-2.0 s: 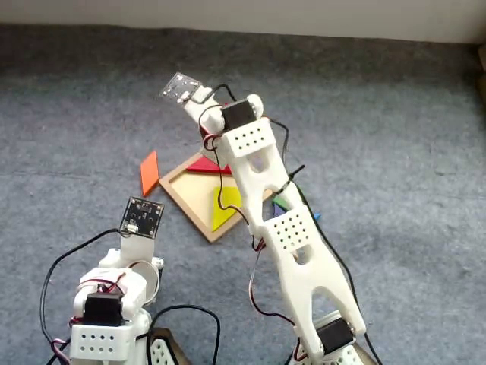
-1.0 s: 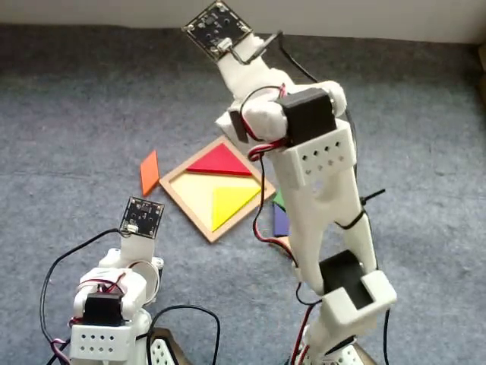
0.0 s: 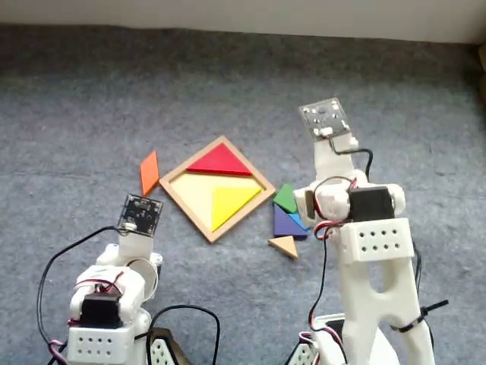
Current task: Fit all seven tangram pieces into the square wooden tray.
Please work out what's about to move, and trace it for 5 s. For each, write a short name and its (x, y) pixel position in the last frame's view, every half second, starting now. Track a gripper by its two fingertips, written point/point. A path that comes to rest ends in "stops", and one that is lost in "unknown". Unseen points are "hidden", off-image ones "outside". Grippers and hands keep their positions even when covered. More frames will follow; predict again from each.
square wooden tray: (217, 189) (217, 189) (217, 189) (217, 189) (217, 189) (207, 198) (207, 198) (207, 198) (207, 198) (207, 198) (207, 192)
large red triangle: (220, 163) (220, 163) (220, 163) (220, 163) (220, 163) (207, 175) (207, 175) (207, 175) (207, 175) (207, 175) (203, 167)
large yellow triangle: (229, 202) (229, 202) (229, 202) (229, 202) (229, 202) (221, 214) (221, 214) (221, 214) (221, 214) (221, 214) (224, 204)
left gripper: (141, 290)/(148, 292) (118, 274)/(126, 277) (137, 208)/(144, 213) (162, 176)/(178, 185) (166, 181)/(187, 190) (156, 209)/(174, 220) (163, 214)/(178, 225) (174, 201)/(192, 212) (184, 179)/(206, 195) (199, 166)/(221, 188) (200, 158)/(218, 179)
right gripper: (310, 224)/(328, 221) (322, 241)/(340, 241) (328, 239)/(346, 241) stops

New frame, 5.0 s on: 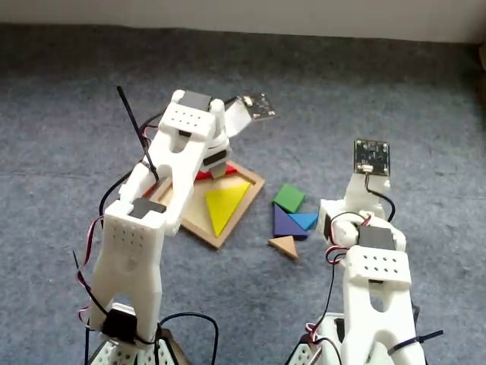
square wooden tray: (207, 192) (204, 181) (204, 181) (204, 181) (204, 181) (204, 181) (204, 182) (206, 183) (208, 188) (210, 193) (210, 194)
large red triangle: (203, 167) (181, 146) (165, 148) (165, 148) (165, 148) (170, 151) (181, 158) (192, 166) (210, 167) (223, 175) (226, 176)
large yellow triangle: (224, 204) (224, 188) (224, 188) (224, 188) (224, 188) (224, 188) (225, 189) (225, 190) (229, 196) (229, 204) (229, 206)
left gripper: (200, 158)/(218, 179) (174, 132)/(187, 142) (143, 128)/(160, 138) (121, 123)/(133, 126) (128, 132)/(137, 134) (150, 141)/(158, 143) (164, 145)/(172, 147) (176, 147)/(184, 150) (198, 149)/(206, 153) (234, 163)/(242, 167) (242, 170)/(250, 175)

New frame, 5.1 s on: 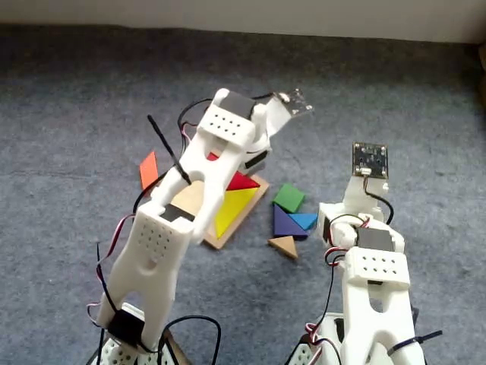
left gripper: (242, 171)/(250, 176) (189, 144)/(209, 149) (145, 146)/(175, 152) (134, 165)/(165, 172) (136, 173)/(166, 178) (126, 192)/(153, 195) (116, 212)/(140, 211) (116, 221)/(140, 220) stops
right gripper: (327, 242)/(345, 244) (327, 242)/(345, 244) (327, 242)/(345, 244) (327, 242)/(345, 244) (320, 239)/(340, 241) (303, 234)/(328, 235) (286, 228)/(315, 228) (269, 205)/(305, 208) (268, 194)/(302, 198) (276, 192)/(304, 195) (230, 195)/(257, 188)

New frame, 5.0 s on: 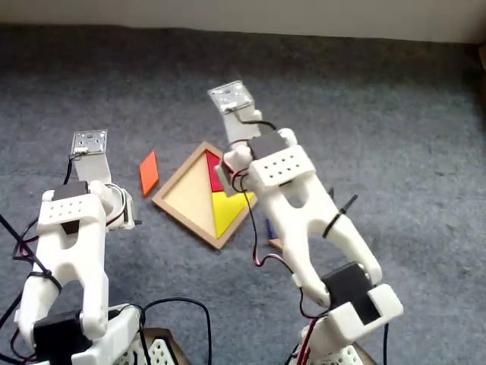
right gripper: (230, 195)/(257, 188) (213, 200)/(240, 191) (196, 204)/(222, 193) (190, 209)/(216, 198) (227, 221)/(254, 210) (264, 232)/(292, 222) (271, 242)/(298, 230) (270, 251)/(297, 238) (269, 256)/(296, 242) stops

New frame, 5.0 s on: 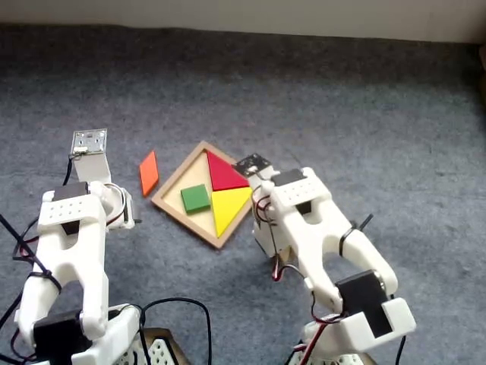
small tan triangle: (286, 245) hidden hidden (210, 225) stops
right gripper: (270, 257)/(293, 243) (238, 245)/(258, 231) (213, 237)/(230, 223) (201, 234)/(218, 219) (198, 230)/(215, 215) (198, 229)/(215, 213) (198, 220)/(214, 206) (198, 217)/(215, 203) (199, 215)/(216, 202) (200, 213)/(217, 200) (213, 216)/(233, 204)

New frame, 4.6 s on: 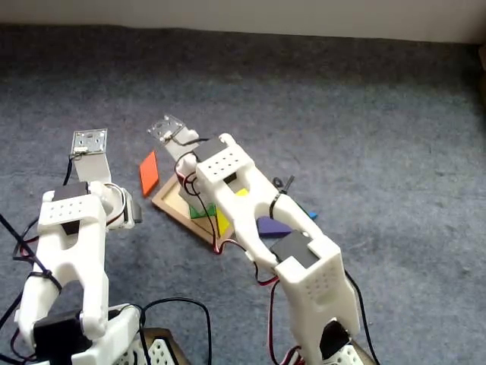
right gripper: (200, 213)/(217, 200) (217, 217)/(237, 205) (234, 221)/(256, 211) (248, 225)/(273, 216) (253, 227)/(278, 217) (275, 220)/(301, 209) (291, 228)/(314, 212) (298, 237)/(317, 217) (299, 236)/(316, 217) (300, 231)/(316, 213) (275, 217)/(291, 201)

